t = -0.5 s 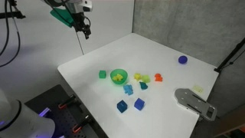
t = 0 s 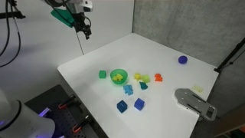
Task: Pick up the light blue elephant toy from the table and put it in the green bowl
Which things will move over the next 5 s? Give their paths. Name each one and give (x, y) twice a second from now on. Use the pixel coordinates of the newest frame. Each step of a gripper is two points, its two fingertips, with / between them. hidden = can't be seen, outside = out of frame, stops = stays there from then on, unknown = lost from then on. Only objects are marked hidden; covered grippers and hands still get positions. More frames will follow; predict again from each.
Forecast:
gripper: (87, 39)/(78, 33) (95, 38)/(86, 32) (105, 41)/(97, 36) (115, 48)/(108, 44) (123, 59)/(118, 54) (129, 70)/(126, 64) (132, 72)/(130, 65) (132, 74)/(131, 66) (133, 80)/(132, 73) (130, 88)/(130, 80) (130, 91)/(129, 83)

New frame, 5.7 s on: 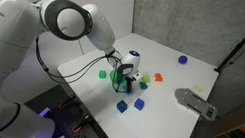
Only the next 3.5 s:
light blue elephant toy: (128, 90) (129, 89) (130, 83) (129, 76) (122, 74) (119, 80) stops
gripper: (128, 92)/(128, 85) (128, 91)/(128, 86) (130, 84)/(130, 82) (129, 73)/(129, 70) (120, 69)/(119, 66) (117, 66)/(114, 59) (117, 57)/(111, 49) (122, 46)/(115, 39)

